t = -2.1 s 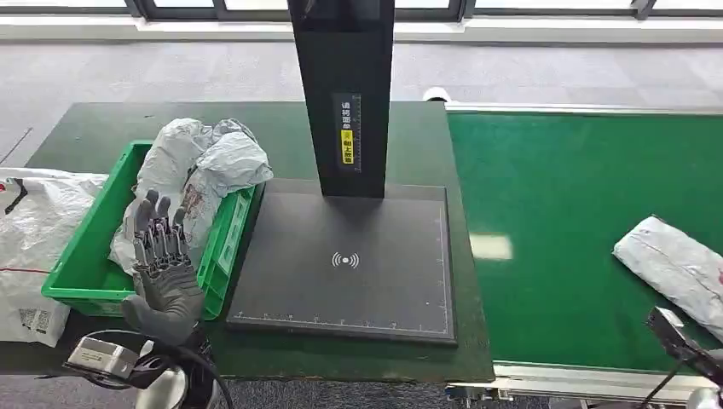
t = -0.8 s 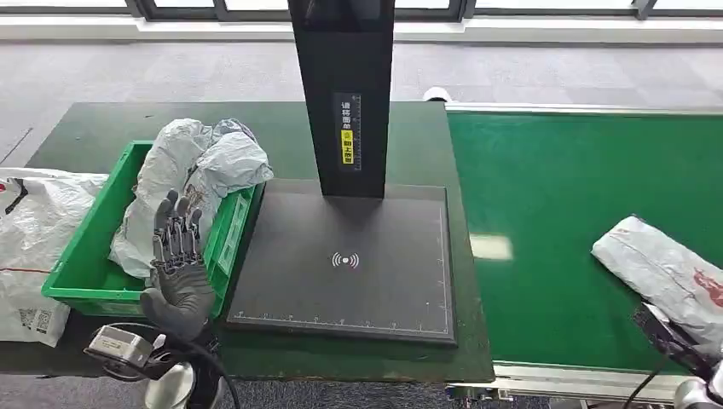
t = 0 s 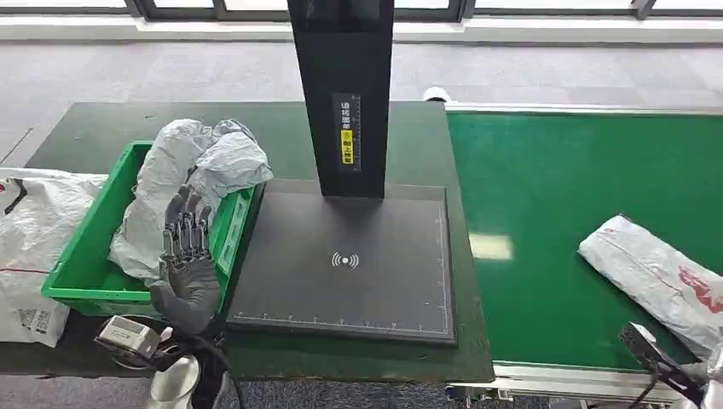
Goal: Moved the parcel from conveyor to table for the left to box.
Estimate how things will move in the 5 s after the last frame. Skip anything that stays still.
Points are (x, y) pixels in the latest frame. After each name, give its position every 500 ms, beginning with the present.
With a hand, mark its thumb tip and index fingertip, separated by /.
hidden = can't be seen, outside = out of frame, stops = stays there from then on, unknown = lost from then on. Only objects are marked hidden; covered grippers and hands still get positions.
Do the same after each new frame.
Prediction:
white plastic parcel with red print: (657, 284) (653, 289) (646, 294) (632, 270) (620, 243) (529, 203) (408, 233) (392, 249) (393, 256) stops
left robot hand: (156, 288)/(173, 199) (161, 284)/(179, 198) (163, 284)/(180, 199) (161, 288)/(177, 203) (160, 293)/(173, 208) (150, 301)/(157, 212) (150, 297)/(158, 208) (158, 290)/(171, 204) (164, 292)/(176, 208) (190, 296)/(202, 206) (287, 291)/(287, 202)
right robot hand: outside outside (696, 359)/(721, 320) (677, 338)/(697, 304) (659, 315)/(674, 278) (564, 245)/(581, 235) (477, 265)/(488, 249) (456, 271)/(467, 259) (437, 285)/(469, 240) (427, 298)/(466, 230) (422, 314)/(460, 235)

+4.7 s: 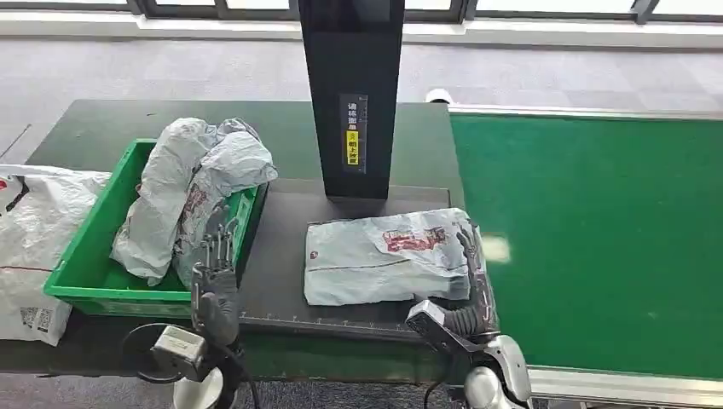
white plastic parcel with red print: (392, 256) (392, 256) (392, 256) (393, 257) (387, 258) (375, 258) (363, 259) (368, 241) (288, 170) (209, 140) (142, 147)
left robot hand: (207, 298)/(219, 204) (340, 286)/(333, 200) (411, 297)/(410, 224) (427, 309)/(437, 253) (421, 303)/(429, 258) (408, 291)/(409, 256) (394, 278)/(390, 253) (398, 251)/(385, 229) (282, 199)/(275, 182) (190, 164)/(184, 148) (119, 139)/(106, 127)
right robot hand: (427, 302)/(461, 230) (419, 322)/(460, 238) (411, 359)/(443, 240) (408, 380)/(431, 237) (405, 384)/(426, 238) (398, 388)/(420, 243) (391, 393)/(413, 249) (385, 397)/(410, 252) (405, 398)/(437, 256) (420, 400)/(452, 260) (431, 390)/(459, 253)

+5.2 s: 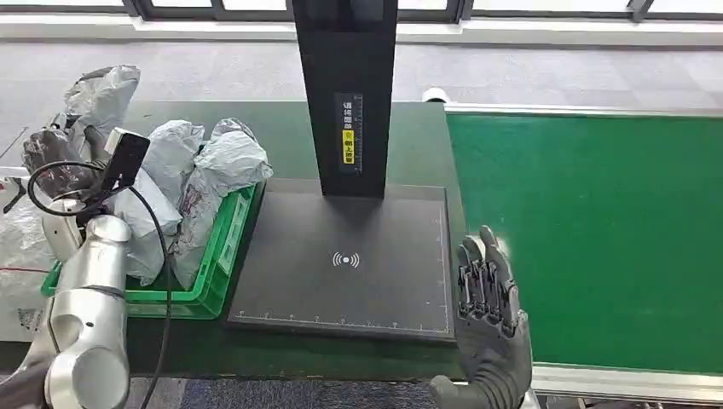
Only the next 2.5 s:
white plastic parcel with red print: (119, 154) (128, 159) (144, 167) (152, 168) (160, 169) (164, 171)
left robot hand: (93, 130)/(75, 120) (106, 135)/(87, 124) (125, 148)/(108, 133) (137, 163)/(119, 130) (133, 171)/(103, 127) (113, 183)/(76, 133)
right robot hand: (434, 384)/(462, 246) (431, 384)/(458, 245) (418, 388)/(445, 247) (417, 384)/(445, 244) (422, 378)/(450, 247) (426, 373)/(455, 247)

